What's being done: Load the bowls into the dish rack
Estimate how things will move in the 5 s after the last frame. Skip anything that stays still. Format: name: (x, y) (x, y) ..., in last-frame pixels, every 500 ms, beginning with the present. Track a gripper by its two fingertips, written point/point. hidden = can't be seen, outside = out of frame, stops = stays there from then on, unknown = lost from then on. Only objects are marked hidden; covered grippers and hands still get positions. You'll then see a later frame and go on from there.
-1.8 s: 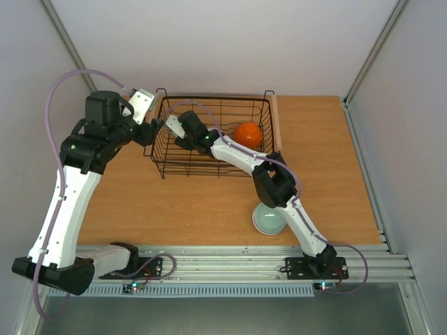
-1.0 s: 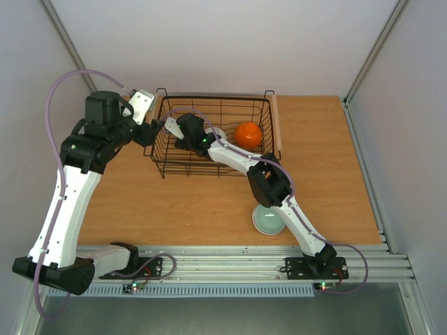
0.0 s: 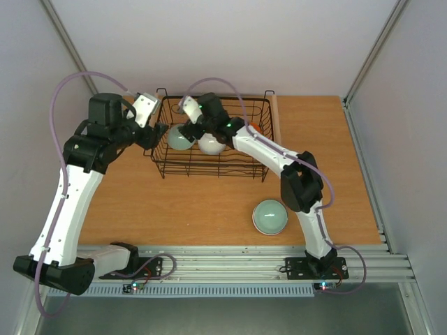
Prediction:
pale green bowl: (270, 216) (270, 216) (270, 216) (270, 216) (270, 216) (270, 217) (271, 217) (271, 217) (254, 190) (234, 160) (231, 153)
robot's left gripper: (153, 117)/(169, 127) (182, 128)/(194, 138) (245, 174)/(250, 186) (267, 200)/(269, 213) (272, 197)/(275, 210) (269, 197)/(271, 208) (270, 201)/(271, 204) (270, 204)/(270, 204) (257, 178)/(257, 178) (227, 141)/(227, 141) (224, 141)/(224, 141)
robot's right gripper: (175, 123)/(192, 103) (222, 101)/(247, 92) (267, 110)/(297, 108) (288, 128)/(318, 129) (296, 136)/(327, 137) (328, 137)/(359, 145) (329, 137)/(359, 145) (327, 136)/(358, 144) (315, 136)/(346, 142) (268, 144)/(290, 138) (246, 156)/(257, 145)

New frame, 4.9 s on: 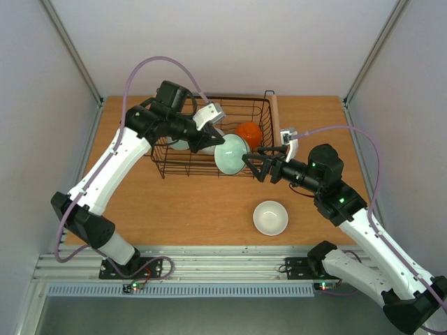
pale green bowl: (231, 154) (230, 152) (229, 151) (230, 150) (237, 145) (245, 139) (248, 148) (250, 152) (250, 156) (248, 159) (247, 162)
robot's left gripper: (224, 141)/(224, 141) (223, 140)/(223, 140) (222, 140)/(222, 140) (221, 140)/(222, 142) (209, 124)/(220, 139) (195, 115)/(211, 130) stops
robot's right gripper: (247, 155)/(259, 145) (243, 157)/(252, 147) (239, 156)/(244, 149) (236, 155)/(243, 150) (234, 126)/(250, 122) (231, 132)/(250, 126) (232, 142)/(249, 133) (234, 149)/(250, 140) (235, 155)/(250, 146) (229, 158)/(248, 147) (222, 159)/(243, 147)

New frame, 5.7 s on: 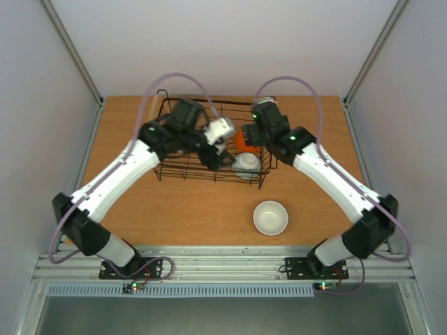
beige bowl with white inside: (270, 218) (270, 218) (270, 218) (270, 218) (267, 220) (264, 224) (258, 207) (245, 178) (231, 153) (226, 147) (227, 147)
robot's left gripper: (227, 144)/(236, 163) (255, 189)/(258, 207) (259, 201)/(261, 215) (259, 204)/(261, 216) (263, 207)/(263, 208) (263, 210)/(263, 210) (256, 191)/(256, 191) (239, 158)/(239, 158) (223, 144)/(223, 144) (216, 137)/(216, 137) (216, 138)/(216, 138)
robot's right gripper: (245, 122)/(273, 117) (296, 117)/(328, 120) (295, 125)/(328, 128) (321, 134)/(353, 140) (320, 132)/(351, 139) (315, 131)/(347, 138) (330, 133)/(361, 142) (278, 133)/(307, 131) (242, 148)/(259, 137) (237, 154)/(248, 143) (235, 153)/(242, 145)

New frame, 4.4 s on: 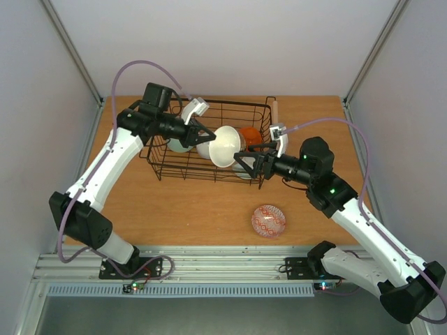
beige bowl with white inside: (226, 147) (227, 147) (227, 146) (228, 141) (224, 133) (222, 146) (215, 155) (216, 154) (217, 155) stops
robot's left gripper: (216, 138)/(216, 138) (216, 138)/(216, 138) (215, 137)/(215, 137) (210, 129)/(216, 137) (190, 117)/(203, 129) (171, 109)/(188, 121) (159, 104)/(177, 115) stops
robot's right gripper: (238, 154)/(249, 143) (234, 153)/(243, 144) (235, 151)/(241, 145) (233, 144)/(244, 140) (214, 129)/(230, 124) (207, 146)/(223, 136) (199, 154)/(213, 142) (199, 156)/(212, 144) stops

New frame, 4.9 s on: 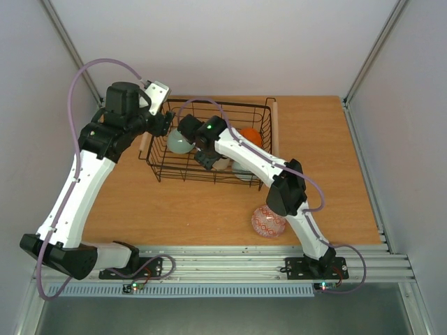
beige bowl with white inside: (219, 157) (217, 155) (209, 156) (219, 148) (219, 152) (216, 154) (212, 157) (212, 156) (211, 156) (211, 156) hidden
robot's right gripper: (201, 159)/(214, 146) (201, 156)/(213, 142) (194, 158)/(205, 144) (203, 148)/(215, 135) (204, 153)/(215, 140) (202, 156)/(213, 142) (199, 161)/(213, 144) (197, 164)/(212, 146) (191, 163)/(207, 144) stops

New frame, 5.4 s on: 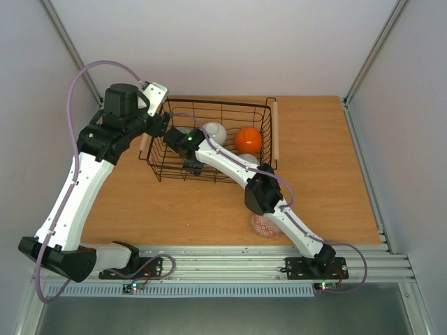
robot's right gripper: (192, 165)/(205, 145) (191, 164)/(206, 145) (189, 162)/(205, 144) (187, 162)/(203, 144) (185, 161)/(200, 143) (183, 161)/(198, 143) (180, 161)/(196, 142) (178, 160)/(194, 142) stops

